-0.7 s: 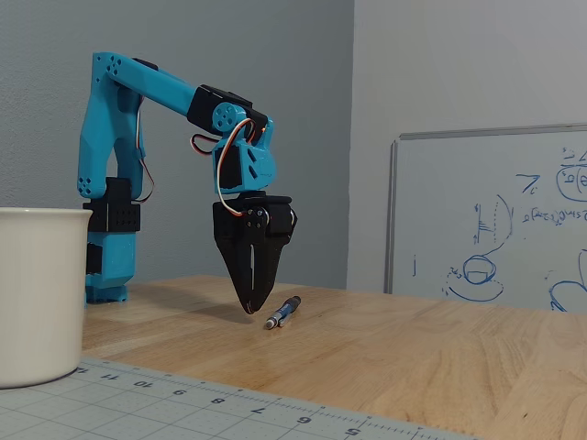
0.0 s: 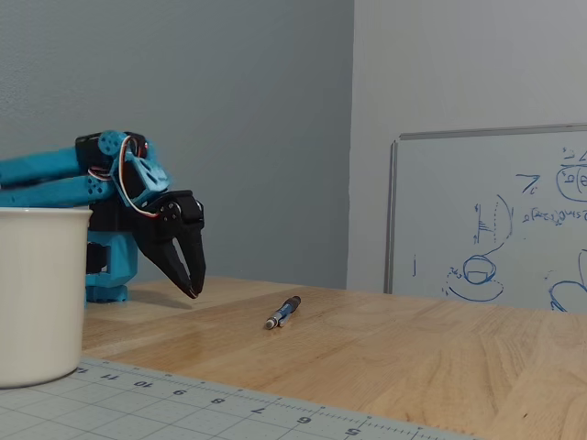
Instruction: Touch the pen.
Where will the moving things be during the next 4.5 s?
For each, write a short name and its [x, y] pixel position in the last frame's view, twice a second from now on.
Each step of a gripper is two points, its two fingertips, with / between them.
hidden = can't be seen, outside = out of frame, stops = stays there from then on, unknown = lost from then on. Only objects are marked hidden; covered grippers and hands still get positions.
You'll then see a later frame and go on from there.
black robot gripper: [194, 298]/[197, 295] [213, 276]/[217, 273] [233, 254]/[237, 250] [266, 267]/[271, 263] [282, 285]/[288, 281] [281, 291]/[287, 288] [282, 295]/[288, 292] [288, 293]/[294, 291] [283, 302]/[289, 299] [283, 302]/[290, 299]

